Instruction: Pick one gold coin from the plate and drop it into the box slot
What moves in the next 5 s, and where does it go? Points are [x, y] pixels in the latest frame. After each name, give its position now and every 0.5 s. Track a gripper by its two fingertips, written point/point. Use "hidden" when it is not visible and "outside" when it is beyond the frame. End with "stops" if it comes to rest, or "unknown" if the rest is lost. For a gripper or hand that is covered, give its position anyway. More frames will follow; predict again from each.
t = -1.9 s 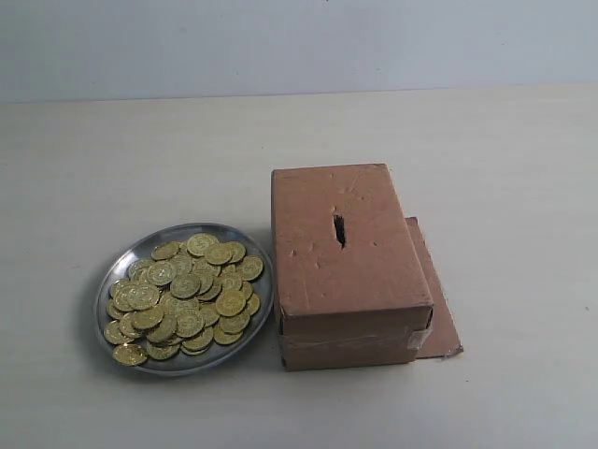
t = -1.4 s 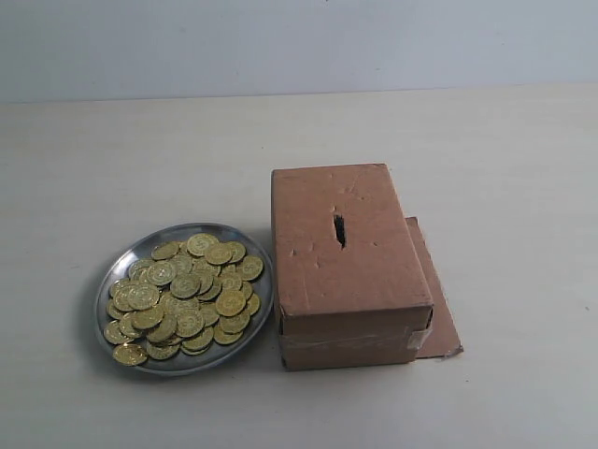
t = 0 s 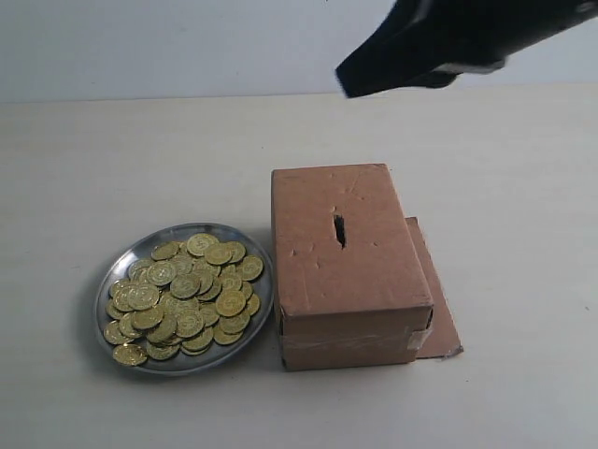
gold coin: [219, 254] [219, 254] [219, 254] [219, 254] [219, 254] [219, 254] [217, 254] [221, 253] [215, 264] stops
robot's left gripper: outside [16, 255]/[16, 255] [5, 258]/[5, 258] stops
robot's right gripper: [333, 88]/[333, 88] [189, 188]/[190, 188] [184, 232]/[203, 216] [188, 267]/[222, 237] [202, 257]/[236, 232] [201, 264]/[235, 240] [198, 264]/[231, 241] [197, 266]/[230, 241] [177, 280]/[213, 258] [200, 261]/[232, 235] [216, 269]/[245, 241]

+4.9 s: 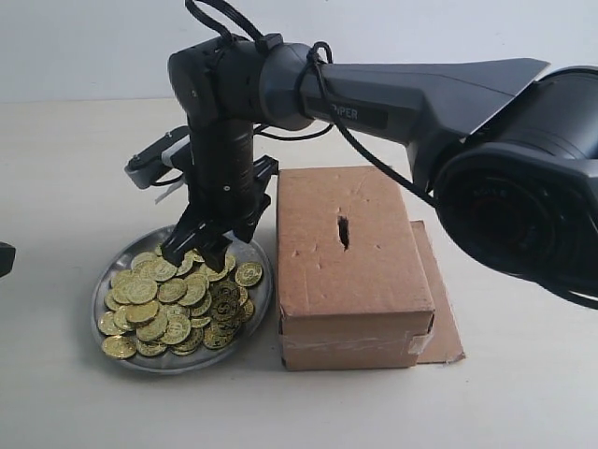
robot's right gripper: [213, 266]/[243, 238] [218, 274]/[244, 245] [210, 282]/[234, 251] [213, 279]/[236, 247] [206, 284]/[230, 253] [207, 287]/[231, 256] [208, 285]/[234, 256] [207, 287]/[236, 255] [207, 286]/[235, 260] stops

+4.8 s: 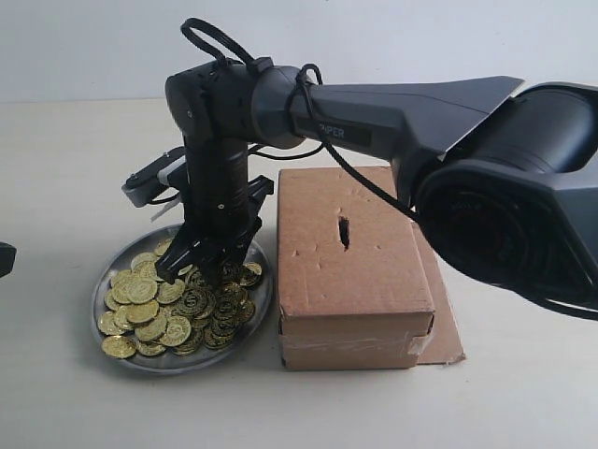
gold coin: [224, 269] [199, 248] hidden hidden hidden hidden hidden [190, 284] [302, 152] [326, 177] hidden
robot's left gripper: [6, 258]/[7, 259] outside/[32, 278] outside/[17, 256] [94, 201]/[96, 280] [143, 263]/[134, 322] [143, 287]/[139, 310] [156, 297]/[155, 300] [154, 308]/[153, 311] [310, 161]/[313, 162] [335, 179]/[337, 178] [345, 218]/[348, 218]
robot's right gripper: [211, 284]/[235, 263] [182, 256]/[204, 233] [110, 193]/[137, 169] [155, 261]/[172, 223] [134, 327]/[148, 280] [135, 327]/[149, 280] [144, 325]/[156, 278] [235, 149]/[260, 86] outside outside outside

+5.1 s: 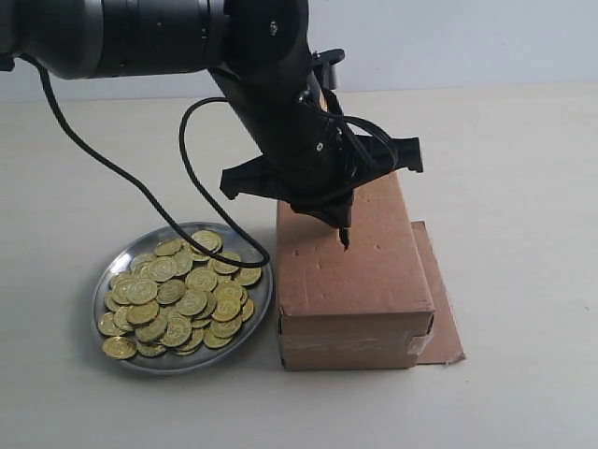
robot's left gripper: [345, 219]/[348, 218] [340, 228]/[343, 227] [329, 225]/[354, 222] [348, 149]/[352, 150] outside [48, 218]/[48, 218] [25, 293]/[26, 293] [2, 317]/[2, 317] outside outside outside
robot's right gripper: outside outside outside outside outside outside outside [580, 303]/[580, 303] outside stops

